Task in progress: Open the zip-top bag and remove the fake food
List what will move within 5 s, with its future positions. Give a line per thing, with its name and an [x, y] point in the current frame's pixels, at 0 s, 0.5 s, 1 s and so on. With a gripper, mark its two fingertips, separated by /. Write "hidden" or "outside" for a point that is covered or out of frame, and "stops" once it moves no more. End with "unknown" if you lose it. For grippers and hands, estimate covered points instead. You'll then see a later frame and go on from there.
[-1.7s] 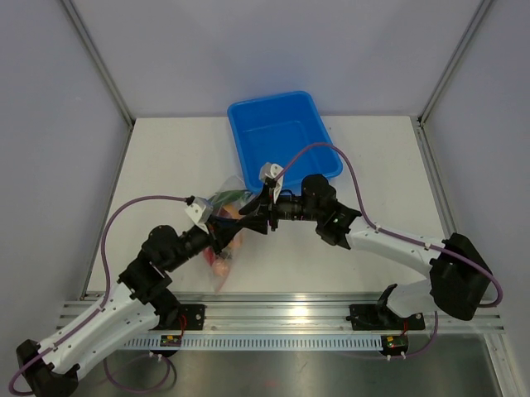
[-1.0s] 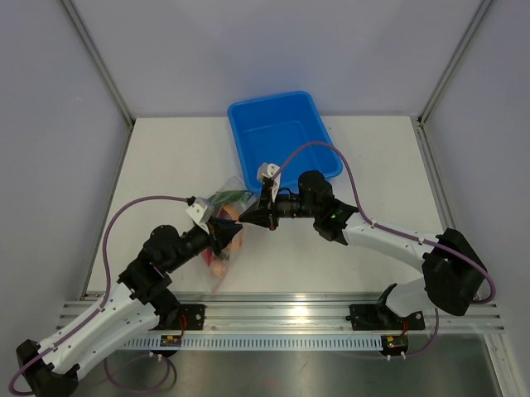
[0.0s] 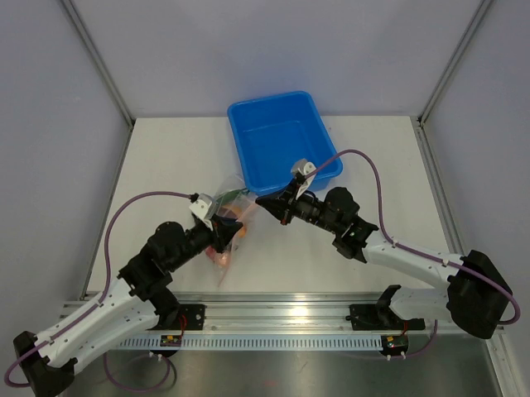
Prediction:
clear zip-top bag of fake food: [227, 225] [227, 220] [227, 215] [227, 212] [226, 212] [225, 211] [225, 210] [227, 210] [230, 208] [232, 208] [235, 209]
dark red and orange fake meat slice: [230, 222] [229, 220] [227, 218] [226, 216] [225, 215] [225, 214] [226, 212] [231, 206] [237, 202] [241, 201] [243, 204]
light brown fake egg: [223, 258] hidden hidden hidden hidden hidden hidden [223, 231] [230, 226] [237, 226] [239, 233]
robot's left gripper: [240, 221]/[241, 222] [234, 221]/[236, 222] [224, 230]/[226, 231] [224, 233]/[226, 234] [222, 232]/[224, 232] [221, 231]/[223, 232] [221, 231]/[223, 231] [220, 228]/[222, 228] [218, 228]/[220, 228] [209, 224]/[222, 228] [225, 211]/[239, 216]
robot's right gripper: [257, 198]/[257, 198] [270, 186]/[270, 186] [281, 173]/[281, 173] [256, 196]/[271, 177] [251, 225]/[258, 198] [251, 224]/[254, 208] [253, 208]/[253, 208] [261, 191]/[261, 191] [268, 184]/[268, 184] [270, 180]/[270, 180] [267, 185]/[267, 185]

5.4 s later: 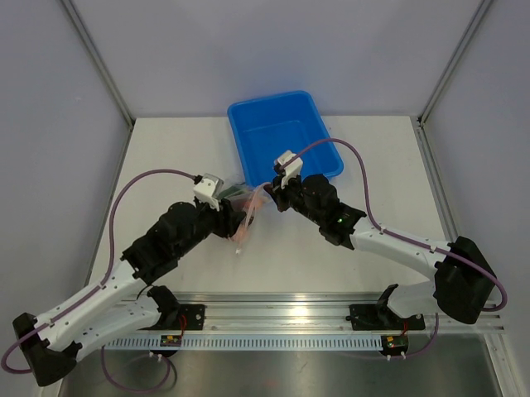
clear zip-top bag of fake food: [237, 209] [237, 210] [238, 210] [238, 210] [237, 210] [234, 207] [229, 209] [227, 212] [226, 211] [223, 210] [220, 209]
dark red and orange fake meat slice: [243, 204] [243, 205] [243, 205] [242, 205] [240, 206] [235, 205] [237, 213] [238, 220] [237, 216] [232, 214] [228, 213]
light brown fake egg: [239, 234] [240, 234] [240, 234] [240, 234] [238, 235] hidden [222, 234] [224, 233] [227, 229] [223, 228] [221, 228]
robot's left gripper: [234, 207]/[245, 212] [247, 209]/[254, 213] [248, 209]/[255, 212] [249, 209]/[255, 211] [254, 211]/[254, 211] [232, 192]/[232, 192] [230, 198]/[230, 198] [233, 202]/[233, 202] [232, 200]/[232, 200] stops
robot's right gripper: [265, 186]/[265, 186] [265, 187]/[265, 187] [264, 188]/[264, 188] [264, 188]/[264, 188] [264, 188]/[264, 188] [259, 192]/[270, 182] [263, 211]/[270, 200] [246, 232]/[250, 222] [243, 224]/[251, 213] [244, 225]/[252, 215] [240, 232]/[250, 216]

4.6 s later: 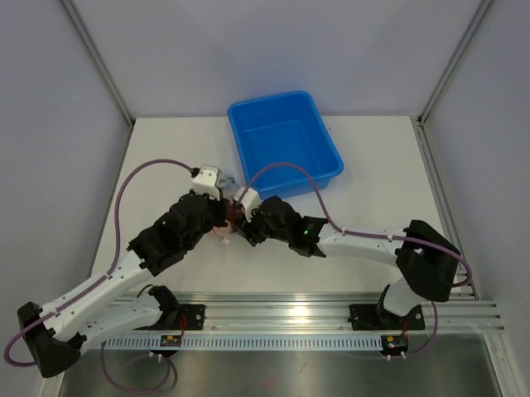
light brown fake egg: [222, 228] [220, 228] [224, 228] [224, 232] [226, 231] [229, 229] [229, 232] [229, 232] [229, 233] [231, 235] [233, 235]
robot's left gripper: [228, 200]/[228, 200] [228, 202]/[228, 202] [226, 202]/[226, 202] [231, 201]/[231, 201] [227, 199]/[227, 199] [217, 195]/[217, 195] [221, 198]/[221, 198] stops
robot's right gripper: [239, 231]/[247, 219] [240, 230]/[250, 214] [244, 219]/[244, 219] [246, 217]/[246, 217] [249, 216]/[249, 216] [253, 227]/[256, 222] [247, 238]/[258, 218] [244, 251]/[252, 230] [247, 239]/[249, 234] [252, 233]/[252, 232] [255, 230]/[256, 228]

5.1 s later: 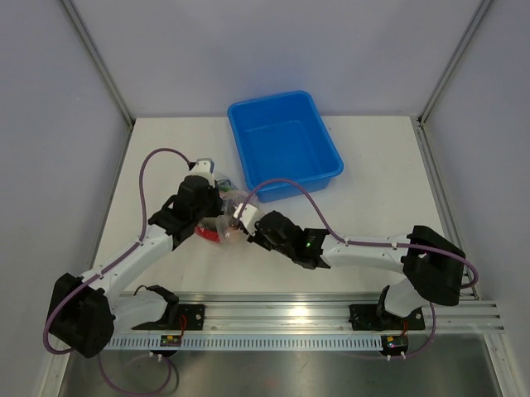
clear zip-top bag of fake food: [222, 210] [222, 210] [222, 211] [222, 211] [216, 208] [213, 206] stops
dark red and orange fake meat slice: [237, 213] [240, 215] [242, 217] [245, 218] [252, 205] [264, 182] [283, 160] [295, 141] [298, 145] [302, 150] [306, 154]
light brown fake egg: [233, 235] [232, 235] [232, 236] [231, 236] [229, 229] [226, 225] [225, 226] [223, 226] [222, 228] stops
robot's left gripper: [221, 200]/[221, 200] [221, 201]/[221, 201] [221, 201]/[221, 201] [219, 203]/[219, 203] [202, 201]/[202, 201] [202, 199]/[202, 199] stops
robot's right gripper: [255, 229]/[256, 227] [253, 232]/[255, 228] [251, 234]/[251, 234] [257, 226]/[257, 226] [272, 222]/[272, 222] [285, 209]/[285, 209] [297, 181]/[297, 181] [303, 158]/[303, 158] [299, 156]/[302, 155] [292, 153]/[309, 148] [254, 178]/[273, 168]

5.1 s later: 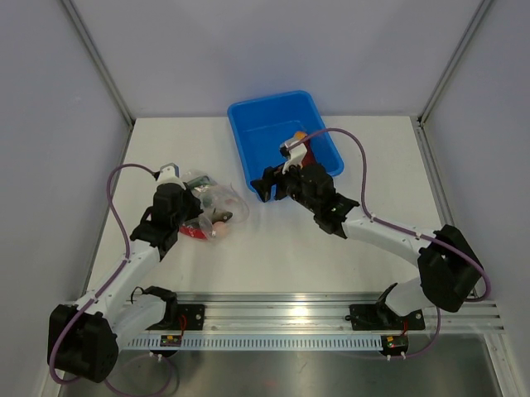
light brown fake egg: [219, 229] [219, 229] [219, 229] [219, 229] [219, 230] [219, 230] [218, 230] [217, 229] [220, 224] [230, 215] [239, 234]
robot's left gripper: [198, 200]/[198, 200] [198, 200]/[198, 200] [199, 200]/[199, 200] [199, 202]/[199, 202] [201, 204]/[201, 204] [202, 204]/[202, 204] [203, 207]/[203, 207] [206, 208]/[206, 208] stops
robot's right gripper: [252, 181]/[270, 172] [230, 215]/[243, 203] [220, 222]/[232, 209] [220, 227]/[233, 212] [218, 230]/[230, 216] [217, 233]/[229, 219] [214, 236]/[226, 222] [215, 233]/[224, 224] [218, 231]/[227, 222] [228, 219]/[238, 211] [246, 196]/[250, 194]

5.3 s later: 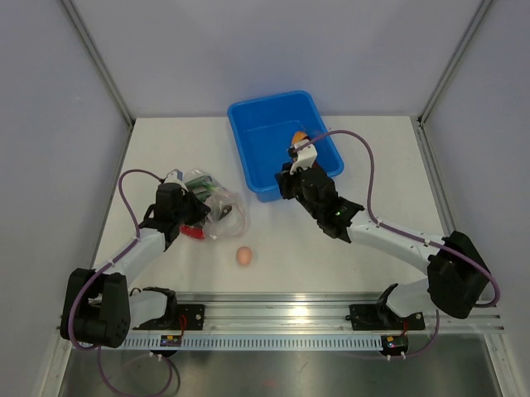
light brown fake egg: [243, 256] [256, 272] [262, 275] [264, 275] hidden hidden [271, 194] hidden hidden hidden hidden
robot's right gripper: [275, 175]/[278, 174] [248, 219]/[269, 207] [255, 270]/[277, 259] [254, 280]/[276, 269] [253, 277]/[266, 270] [248, 270]/[261, 263] [262, 207]/[276, 203] [288, 163]/[302, 164] [293, 159]/[306, 160] [295, 164]/[309, 164] [293, 165]/[312, 166]

